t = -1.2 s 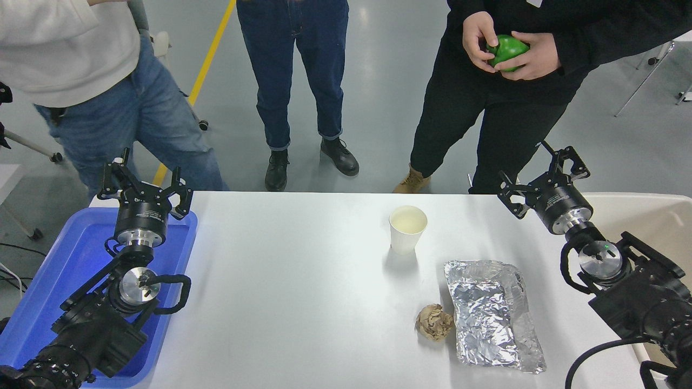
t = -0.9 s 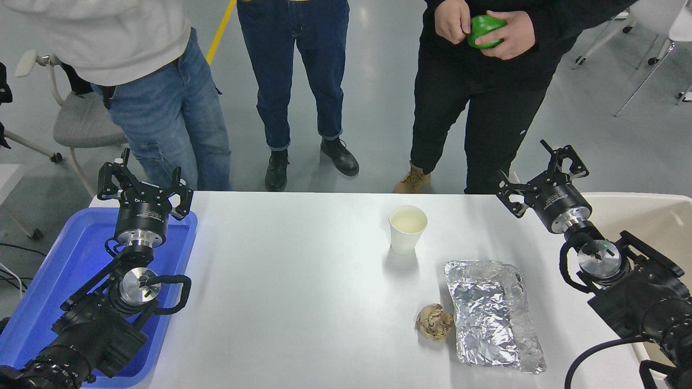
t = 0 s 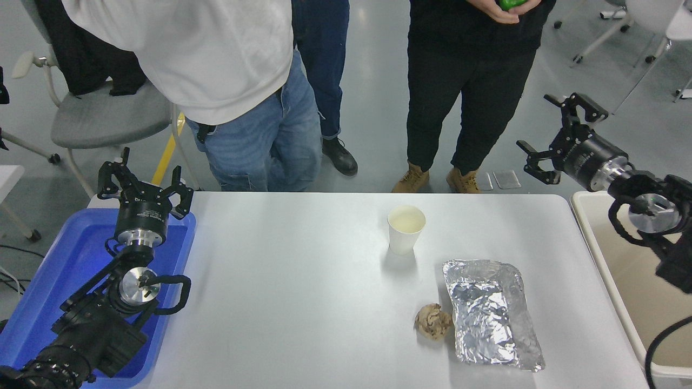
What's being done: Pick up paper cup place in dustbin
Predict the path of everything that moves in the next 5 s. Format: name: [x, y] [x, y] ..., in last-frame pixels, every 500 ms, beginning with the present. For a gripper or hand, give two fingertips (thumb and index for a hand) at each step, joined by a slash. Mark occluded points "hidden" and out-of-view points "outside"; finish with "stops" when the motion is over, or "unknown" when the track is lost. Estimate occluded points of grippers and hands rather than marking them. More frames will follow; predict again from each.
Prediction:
green pepper: [511, 1] hidden [527, 2] [526, 5] [541, 13] hidden [573, 59] [573, 69] [575, 59] [565, 35] [568, 34]
left hand of person in black: [507, 9]/[517, 19] [510, 3]/[516, 12] [521, 10]/[533, 18] [517, 11]/[526, 22] [509, 24]/[513, 39] [442, 62]/[434, 71] [457, 64]/[448, 75] [464, 66]/[455, 77] [497, 63]/[489, 74] [560, 33]/[552, 45] [551, 37]/[543, 47]
right hand of person in black: [521, 1]/[509, 12] [519, 0]/[508, 7] [539, 0]/[531, 11] [538, 0]/[527, 14] [552, 2]/[542, 21] outside [569, 54]/[577, 68] [563, 66]/[578, 81] [567, 53]/[579, 68] [566, 23]/[569, 41] [567, 25]/[572, 44]
left hand of person in white: outside outside outside outside outside outside outside outside [333, 0]/[328, 10] [323, 0]/[317, 10] [317, 0]/[311, 13]
right hand of person in white: outside outside outside outside outside outside outside outside [385, 0]/[380, 4] [372, 0]/[367, 5] [359, 0]/[353, 5]
robot's right gripper: [545, 100]/[519, 142] [519, 107]/[537, 146] [479, 184]/[526, 187] [460, 235]/[519, 234] [469, 227]/[533, 235] [445, 214]/[499, 212] [413, 192]/[456, 189] [421, 210]/[461, 211] [416, 219]/[454, 223] [418, 224]/[435, 227] [425, 229]/[425, 229]

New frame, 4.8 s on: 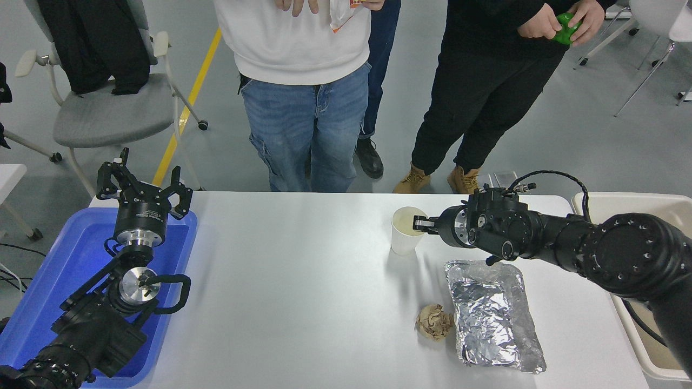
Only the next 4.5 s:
white paper cup: [408, 230] [397, 223] [444, 166] [479, 138] hidden hidden [677, 263] hidden hidden hidden
green pepper: [566, 28] [571, 44] hidden hidden [570, 72] [571, 78] [564, 77] [544, 80] [515, 51] [494, 13]
left hand of person in black: [560, 27]/[552, 38] [537, 53]/[526, 62] [458, 68]/[449, 76] [470, 62]/[462, 71] [456, 59]/[448, 67] [449, 56]/[442, 63] [446, 53]/[439, 61] [426, 49]/[420, 56] [455, 32]/[449, 39] [488, 13]/[480, 22]
right hand of person in black: [570, 21]/[571, 39] [561, 32]/[574, 52] [597, 49]/[606, 57] outside [560, 69]/[575, 83] [561, 74]/[573, 89] [555, 72]/[568, 89] [536, 73]/[547, 91] [507, 47]/[511, 65] [486, 13]/[484, 29]
left hand of person in white: [322, 0]/[316, 13] [309, 0]/[304, 14] [336, 2]/[331, 12] [329, 0]/[322, 5] outside outside outside outside outside outside
robot's right gripper: [427, 228]/[427, 228] [415, 222]/[415, 222] [468, 156]/[468, 156] [503, 127]/[503, 127] [674, 127]/[674, 127] outside outside [667, 271]/outside [644, 216]/[674, 250] [567, 169]/[611, 182]

